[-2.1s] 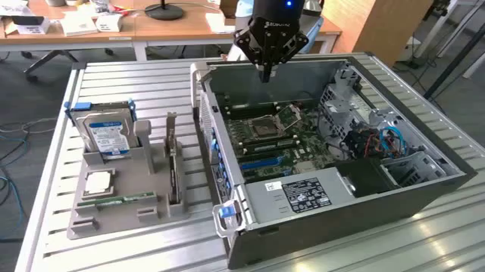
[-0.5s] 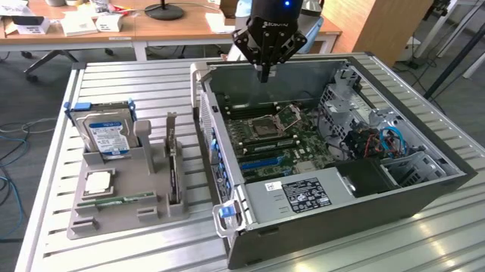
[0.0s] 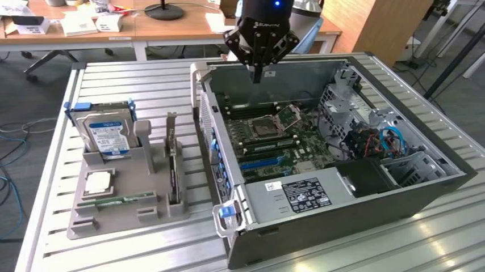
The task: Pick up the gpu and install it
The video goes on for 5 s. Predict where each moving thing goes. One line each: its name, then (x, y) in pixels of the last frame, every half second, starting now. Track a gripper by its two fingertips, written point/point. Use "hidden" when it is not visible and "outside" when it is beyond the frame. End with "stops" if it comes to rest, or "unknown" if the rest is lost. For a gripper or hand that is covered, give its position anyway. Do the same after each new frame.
gripper: (254, 83)/(254, 83) (244, 84)/(243, 84) (234, 85)/(234, 85) (224, 86)/(224, 86) (214, 87)/(214, 87) (204, 88)/(204, 88) (196, 89)/(196, 89) (188, 90)/(188, 90) (181, 91)/(181, 91) (174, 92)/(174, 92) (173, 93)/(173, 93)

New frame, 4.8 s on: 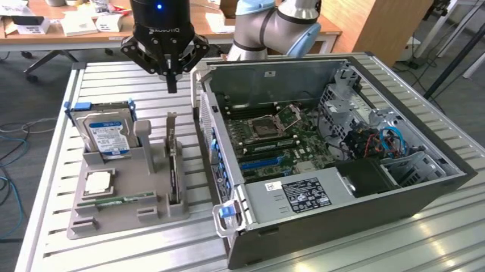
gripper: (173, 93)/(173, 93) (173, 93)/(173, 93) (173, 94)/(173, 94) (172, 98)/(172, 98) (171, 102)/(171, 102) (170, 106)/(170, 106) (170, 109)/(170, 109) (169, 112)/(169, 112) (169, 115)/(169, 115) stops

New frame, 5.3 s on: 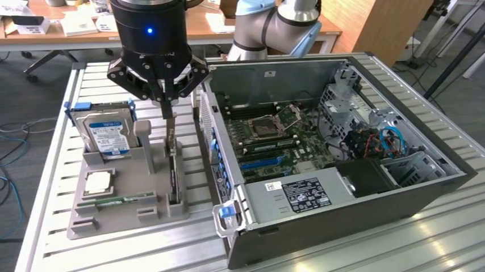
gripper: (169, 118)/(168, 118) (169, 118)/(168, 118) (169, 118)/(168, 118) (175, 118)/(162, 118) (180, 117)/(156, 118) (182, 116)/(154, 118) (183, 120)/(155, 122) (183, 124)/(155, 126) (183, 127)/(156, 130) (184, 131)/(157, 134) (184, 135)/(158, 137)

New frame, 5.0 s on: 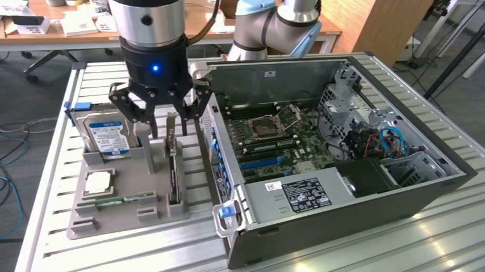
gripper: (184, 135)/(158, 137) (184, 138)/(158, 141) (184, 142)/(159, 144) (185, 145)/(160, 148) (185, 148)/(160, 151) (185, 151)/(161, 154) (185, 154)/(161, 157) (186, 157)/(162, 160) (186, 160)/(163, 163) stops

